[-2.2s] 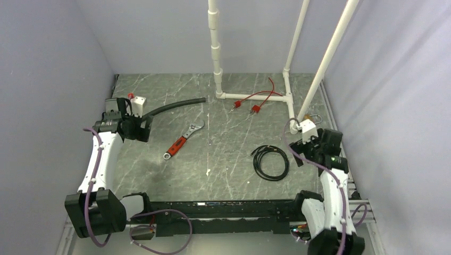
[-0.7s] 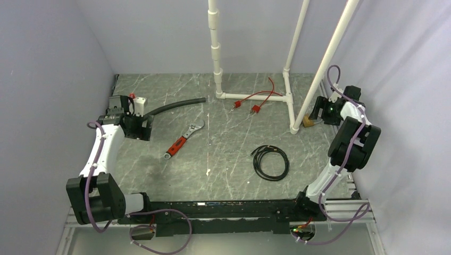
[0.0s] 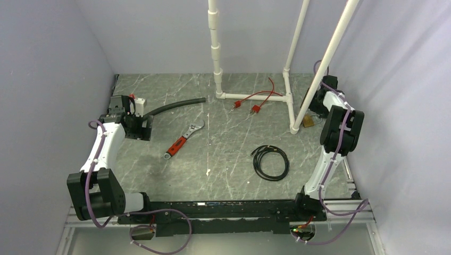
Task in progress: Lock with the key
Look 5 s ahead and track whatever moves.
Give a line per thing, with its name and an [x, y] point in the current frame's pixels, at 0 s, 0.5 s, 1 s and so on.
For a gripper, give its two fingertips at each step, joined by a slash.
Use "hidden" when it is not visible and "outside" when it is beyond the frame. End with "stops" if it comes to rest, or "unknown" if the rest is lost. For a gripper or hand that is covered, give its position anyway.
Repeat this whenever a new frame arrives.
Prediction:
brass padlock: [311, 120] [310, 122] [313, 126] [315, 129] [314, 128] [312, 127] [309, 125] [309, 126] [314, 130] [324, 139] [314, 144]
small silver key: hidden [305, 130] [306, 132] [306, 134] [306, 134] [307, 134] [309, 135] [309, 136] [314, 140] [324, 148] hidden
robot's right gripper: [303, 110]/[319, 117] [302, 116]/[318, 120] [306, 125]/[323, 128] [309, 126]/[327, 132] [308, 125]/[324, 133] [300, 114]/[316, 121] [301, 120]/[318, 124] [301, 127]/[318, 129] [304, 128]/[317, 129] [316, 138]/[329, 140] [314, 145]/[326, 144]

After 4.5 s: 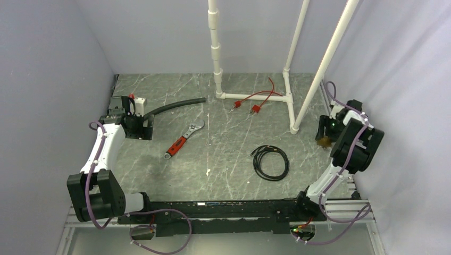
brass padlock: [324, 139] [314, 144] [301, 149] [268, 144] [238, 139] [231, 140] [226, 140] [222, 139] [222, 135] [224, 132] [223, 136]
small silver key: [325, 148] hidden hidden hidden hidden hidden hidden [238, 141] [238, 137] [240, 133] hidden
robot's left gripper: [130, 135]/[151, 137] [131, 135]/[151, 137] [131, 135]/[152, 136] [142, 125]/[160, 127] [190, 119]/[197, 122] [220, 133]/[223, 136] [224, 140]/[224, 141] [215, 141]/[215, 141] [212, 136]/[212, 136] [215, 132]/[215, 132] [212, 123]/[213, 139]
robot's right gripper: [316, 138]/[329, 140] [314, 145]/[326, 144] [297, 154]/[307, 148] [270, 156]/[275, 145] [242, 147]/[245, 133] [234, 148]/[236, 133] [233, 150]/[235, 135] [237, 145]/[244, 123] [235, 151]/[237, 127] [227, 147]/[227, 130] [226, 142]/[226, 139]

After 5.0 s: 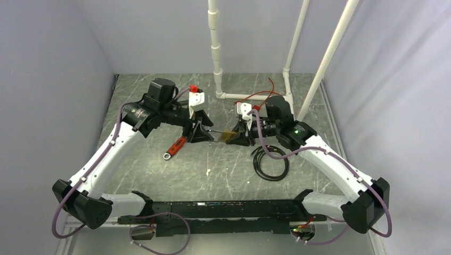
brass padlock: [223, 136] [223, 137] [222, 138] [221, 137] [223, 131] [226, 127] [227, 127] [229, 124] [232, 111] [233, 104] [233, 104]
small silver key: hidden hidden hidden [237, 137] [240, 131] [242, 126] [243, 126] hidden hidden hidden hidden
robot's left gripper: [213, 125]/[213, 139] [208, 120]/[207, 140] [212, 132]/[211, 143] [210, 140]/[210, 140] [211, 133]/[211, 133] [214, 130]/[213, 130] [216, 131]/[216, 132] [215, 131]/[215, 132] [202, 96]/[205, 109] [215, 91]/[214, 101] [220, 101]/[220, 106]
robot's right gripper: [226, 141]/[226, 138] [228, 145]/[228, 142] [228, 143]/[228, 140] [228, 145]/[230, 128] [229, 142]/[229, 121] [226, 144]/[224, 130] [224, 141]/[223, 132] [222, 136]/[222, 133] [227, 118]/[227, 115] stops

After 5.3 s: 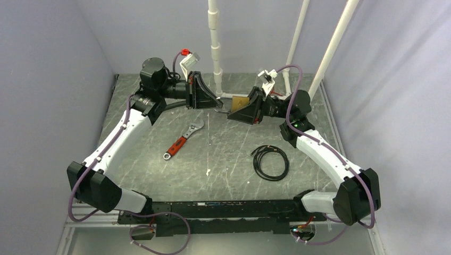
brass padlock: [233, 104] [233, 104] [233, 105] [232, 104] [231, 106] [228, 119] [221, 126] [220, 129] [219, 130] [213, 122] [205, 114]
small silver key: hidden hidden hidden hidden hidden hidden [236, 131] [234, 134] [234, 136] [234, 132] [252, 133]
robot's left gripper: [223, 105]/[223, 105] [226, 105]/[226, 106] [227, 108]/[227, 108] [229, 107]/[229, 107] [227, 108]/[227, 109] [220, 118]/[220, 118] [214, 124]/[214, 124] [212, 128]/[212, 128] [212, 128]/[212, 128] [205, 119]/[205, 119] [198, 112]/[198, 112]
robot's right gripper: [227, 115]/[227, 113] [227, 115]/[227, 113] [226, 118]/[226, 115] [225, 117]/[225, 115] [225, 118]/[225, 116] [228, 125]/[227, 116] [238, 132]/[238, 122] [234, 139]/[234, 133] [234, 135]/[234, 135] [240, 134]/[240, 133] [255, 132]/[255, 132]

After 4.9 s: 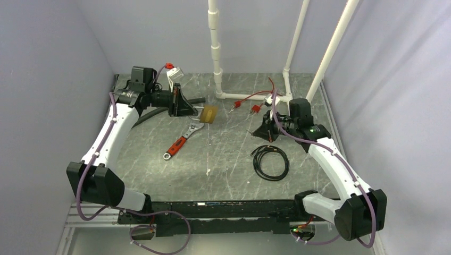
brass padlock: [204, 113] [212, 118] [217, 125] [219, 128] [223, 131] [231, 133] [244, 132] [257, 132] stops
small silver key: [250, 132] [269, 135] [274, 135] [275, 135] hidden hidden hidden [275, 135] stops
robot's left gripper: [198, 112]/[198, 112] [206, 115]/[206, 116] [212, 123]/[212, 123] [214, 125]/[214, 125] [220, 127]/[221, 127] [222, 129]/[223, 129] [221, 129]/[224, 128] [207, 119]/[213, 118] [206, 120]/[212, 121] [205, 122]/[211, 122] [205, 118]/[211, 120]
robot's right gripper: [254, 133]/[254, 133] [270, 132]/[270, 132] [274, 132]/[275, 132] [260, 130]/[275, 120] [229, 138]/[237, 120] [224, 146]/[231, 128] [228, 140]/[234, 128] [257, 136]/[267, 129] [256, 139]/[267, 134] [251, 130]/[267, 126] [256, 99]/[269, 101]

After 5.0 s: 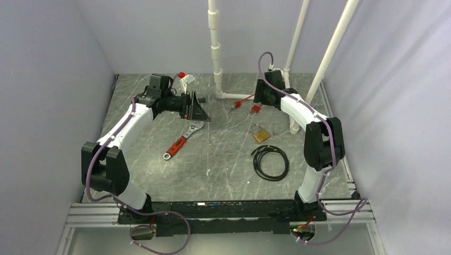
red cable lock with slim body: [252, 98] [252, 98] [252, 98] [252, 98] [252, 98] [251, 98] [248, 98] [246, 97] [241, 125] [235, 150] [234, 149]
robot's left gripper: [205, 118]/[211, 119] [203, 117]/[210, 118] [203, 117]/[209, 119] [201, 118]/[207, 119] [199, 117]/[205, 118] [198, 117]/[204, 117] [196, 115]/[203, 116] [191, 108]/[198, 117] [189, 108]/[192, 126] [205, 121]/[203, 132] [211, 125]/[210, 132]
robot's right gripper: [256, 100]/[268, 102] [258, 105]/[268, 108] [255, 94]/[264, 97] [253, 92]/[262, 95] [253, 93]/[261, 97] [256, 92]/[258, 93] [254, 91]/[254, 91] [245, 81]/[245, 81] [240, 122]/[240, 122] [233, 149]/[233, 149] [231, 150]/[231, 149]

